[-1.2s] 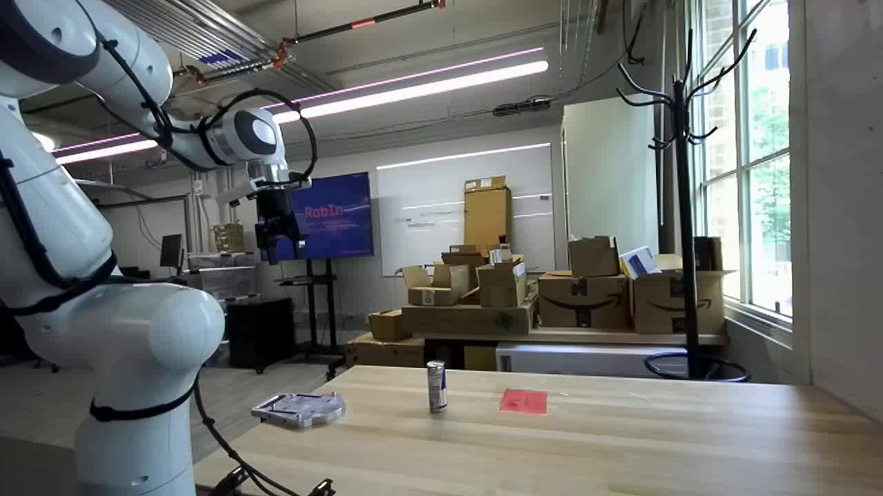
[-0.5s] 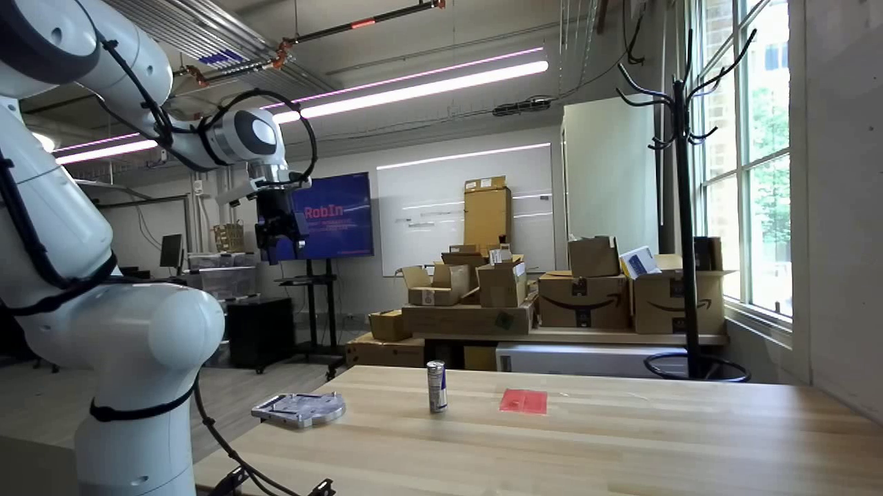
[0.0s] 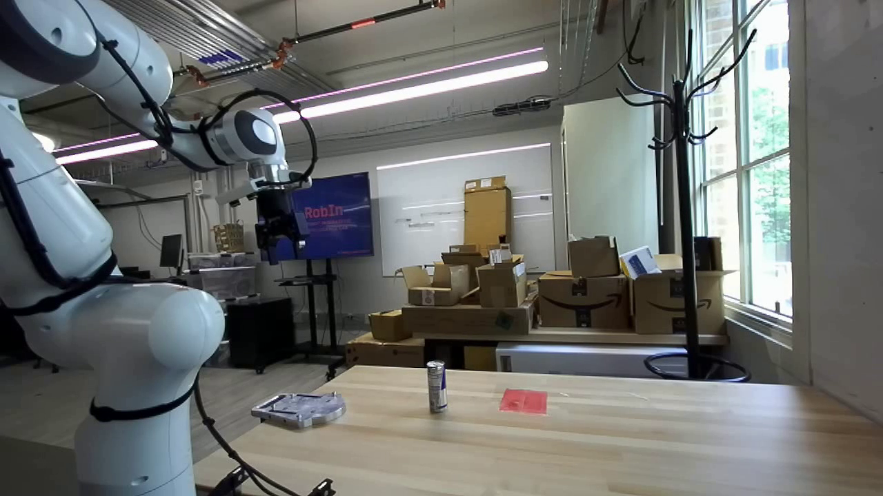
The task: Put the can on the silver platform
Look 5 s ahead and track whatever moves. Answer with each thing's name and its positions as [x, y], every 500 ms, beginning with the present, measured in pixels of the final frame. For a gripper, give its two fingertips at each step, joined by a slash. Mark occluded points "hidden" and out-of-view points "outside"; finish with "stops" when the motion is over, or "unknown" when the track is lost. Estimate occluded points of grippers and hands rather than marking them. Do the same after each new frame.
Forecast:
gripper: [302, 259]/[276, 265] [330, 255]/[307, 258] [376, 267]/[355, 268] [413, 292]/[394, 291] [430, 322]/[411, 319] [441, 339]/[421, 336] [444, 353]/[424, 349] [446, 366]/[426, 362] [446, 373]/[425, 369] [442, 378]/[429, 375] [444, 369]/[430, 366]

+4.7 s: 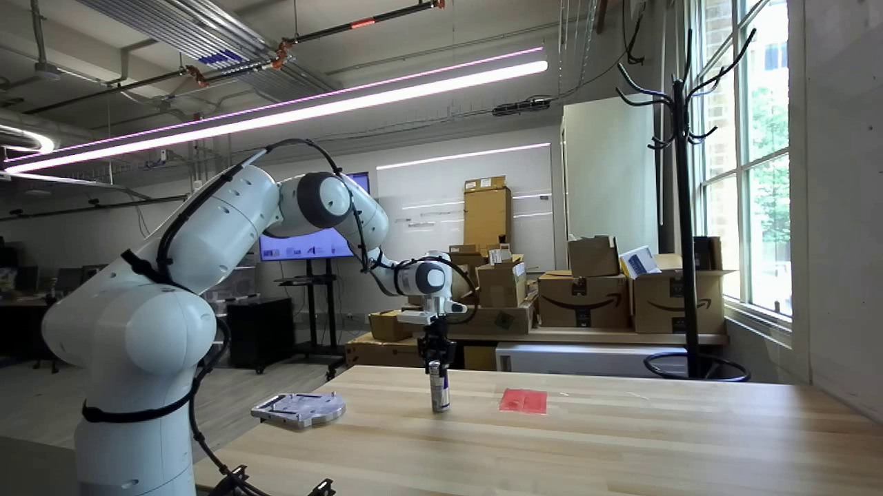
silver drink can: [440, 387] [430, 355] [365, 342] [313, 347] [306, 366] [307, 376] [308, 382] stops
gripper: [443, 377]/[430, 375] [436, 349]/[422, 347] [376, 325]/[361, 324] [318, 337]/[300, 337] [314, 354]/[296, 357] [316, 363]/[298, 365] [316, 368]/[298, 370] [319, 367]/[294, 370] [320, 335]/[292, 338] [351, 312]/[324, 313] [367, 316]/[341, 315]

